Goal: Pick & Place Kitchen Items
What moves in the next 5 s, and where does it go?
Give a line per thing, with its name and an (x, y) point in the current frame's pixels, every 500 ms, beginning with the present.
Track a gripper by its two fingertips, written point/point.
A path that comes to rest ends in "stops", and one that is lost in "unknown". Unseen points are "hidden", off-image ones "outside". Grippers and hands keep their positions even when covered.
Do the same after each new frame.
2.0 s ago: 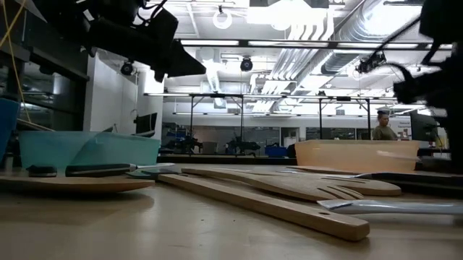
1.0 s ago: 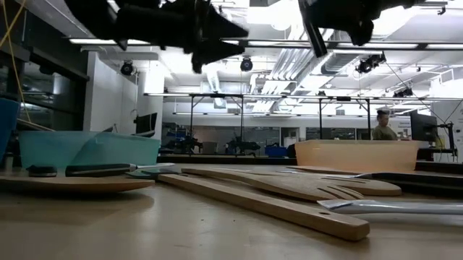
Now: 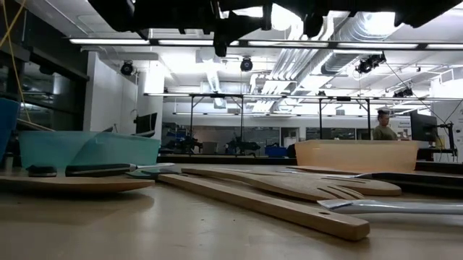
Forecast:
black-handled knife: (267, 10) (262, 12) (259, 15) (212, 11) hidden hidden hidden hidden hidden hidden hidden
robot's left gripper: (265, 20)/(266, 1) (265, 20)/(266, 9) (265, 21)/(265, 13) (225, 39)/(225, 33) (113, 24)/(106, 13) outside outside outside outside outside (0, 77)/(0, 77)
robot's right gripper: outside outside outside/(258, 5) outside/(295, 24) (323, 0)/(314, 32) (321, 3)/(314, 34) (322, 5)/(315, 36) (322, 9)/(316, 39) (324, 13)/(317, 42) (330, 28)/(327, 58) (348, 86)/(356, 105)

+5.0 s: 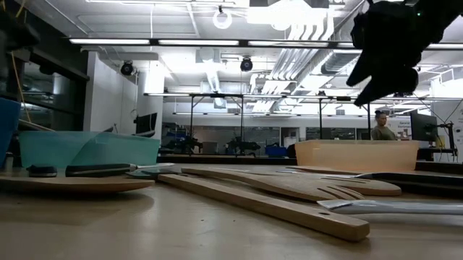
wooden spoon: (373, 173) (373, 173) (373, 173) (373, 173) (373, 173) (368, 173) (375, 159) (370, 126) (361, 116) (363, 122) (356, 99)
robot's left gripper: (0, 77)/(0, 77) (122, 52)/(122, 51) (182, 41)/(182, 41) (188, 40)/(188, 40) (189, 43)/(189, 43) stops
robot's right gripper: (348, 86)/(356, 105) (382, 111)/(392, 126) (459, 155)/outside outside outside outside outside (454, 124)/(458, 124) (416, 119)/(421, 118) (431, 122)/(435, 121) (419, 105)/(424, 103)

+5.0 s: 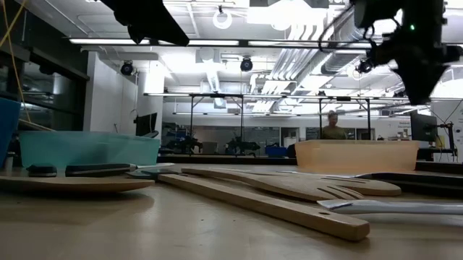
wooden spoon: (356, 99) (340, 95) (340, 118) (341, 116) (305, 84) (299, 71) (318, 88) (330, 98) (335, 98) (338, 102) (342, 106)
robot's left gripper: (188, 44)/(188, 44) (188, 44)/(188, 44) (184, 49)/(184, 49) (180, 58)/(180, 58) (181, 55)/(181, 55) (180, 54)/(180, 54) (182, 49)/(182, 49) (182, 49)/(182, 49) (183, 48)/(183, 48) (189, 39)/(189, 39) (189, 39)/(189, 39)
robot's right gripper: (419, 105)/(424, 103) (395, 81)/(398, 81) (390, 99)/(394, 98) (390, 99)/(394, 97) (346, 92)/(349, 93) (311, 71)/(315, 75) (337, 104)/(343, 106) (336, 118)/(343, 121) (311, 80)/(313, 86) (300, 60)/(300, 67) (298, 80)/(297, 87)

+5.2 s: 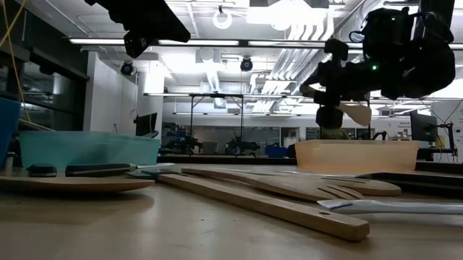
wooden spoon: (343, 108) (342, 130) (340, 136) (324, 152) stops
robot's left gripper: (189, 39)/(189, 39) (195, 30)/(195, 29) (196, 27)/(196, 27) (196, 27)/(196, 27) (195, 27)/(195, 27) (195, 28)/(195, 28) (192, 33)/(192, 33) (191, 37)/(191, 37) (190, 38)/(190, 38) stops
robot's right gripper: (303, 87)/(302, 94) (305, 109)/(304, 116) (303, 111)/(302, 121) (299, 96)/(300, 111) (293, 56)/(296, 74) (298, 24)/(300, 42) (313, 45)/(314, 63) (349, 68)/(350, 86) (411, 105)/(405, 119) (417, 153)/(413, 155) (426, 176)/(424, 172)

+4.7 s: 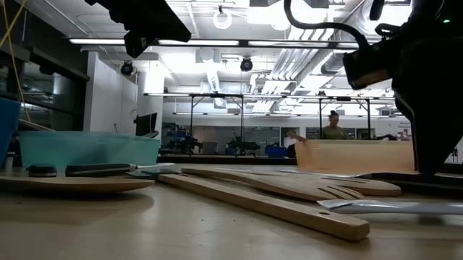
large black-handled knife: (394, 181) (400, 181) (407, 183) (407, 183) (402, 181) (398, 179) (389, 126) (365, 86) (341, 46) (334, 28) (337, 24)
robot's left gripper: (189, 39)/(189, 39) (189, 40)/(189, 40) (189, 40)/(189, 40) (189, 40)/(189, 39) (188, 41)/(188, 41) (187, 42)/(187, 42) (186, 43)/(186, 43) (187, 42)/(187, 42) (188, 42)/(188, 42) (197, 46)/(197, 44) (211, 62)/(215, 54)
robot's right gripper: (424, 173)/(422, 169) (428, 173)/(427, 171) (407, 167)/(415, 169) (385, 163)/(398, 166) (432, 194)/(440, 187) (439, 189)/(439, 185) (390, 128)/(392, 127) (349, 56)/(351, 59) (332, 35)/(333, 39) (332, 48)/(335, 51) (346, 49)/(348, 54)

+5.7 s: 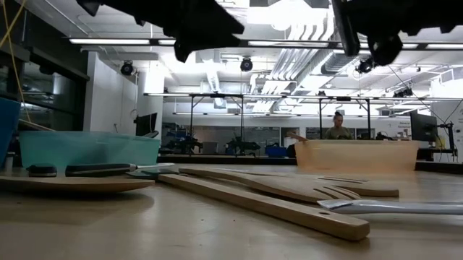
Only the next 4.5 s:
large black-handled knife: (343, 18) (310, 9) (282, 2) (268, 3) (255, 3) (237, 4) (200, 4) hidden hidden hidden
robot's left gripper: (237, 45)/(240, 34) (245, 21)/(249, 2) (246, 21)/outside (249, 11)/outside (249, 3)/outside (248, 7)/outside (211, 27)/(211, 19) (93, 20)/(86, 7) outside outside
robot's right gripper: (340, 9)/(337, 18) outside outside outside outside outside outside/(271, 19) outside/(299, 23) outside/(300, 23) outside/(303, 25)

